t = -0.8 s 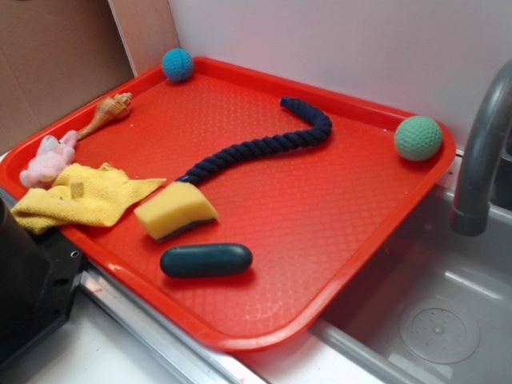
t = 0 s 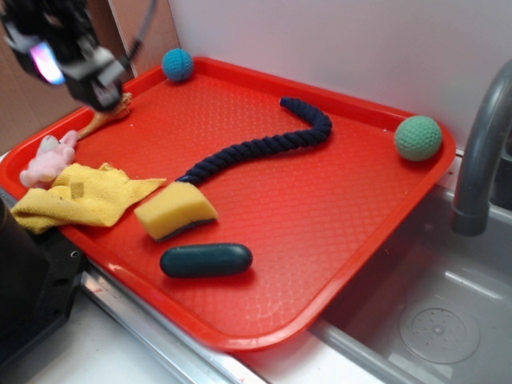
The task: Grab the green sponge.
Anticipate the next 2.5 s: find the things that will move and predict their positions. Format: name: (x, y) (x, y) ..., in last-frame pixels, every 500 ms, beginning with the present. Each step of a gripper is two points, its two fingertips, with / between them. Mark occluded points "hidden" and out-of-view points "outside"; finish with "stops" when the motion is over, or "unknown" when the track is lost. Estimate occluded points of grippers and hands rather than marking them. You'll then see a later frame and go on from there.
dark green capsule-shaped toy: (206, 261) (207, 268) (220, 278) stops
robot's right gripper: (65, 85)/(110, 104) (164, 203)/(194, 230) (169, 226)/(191, 257) (140, 190)/(156, 207) (110, 32)/(130, 36) outside

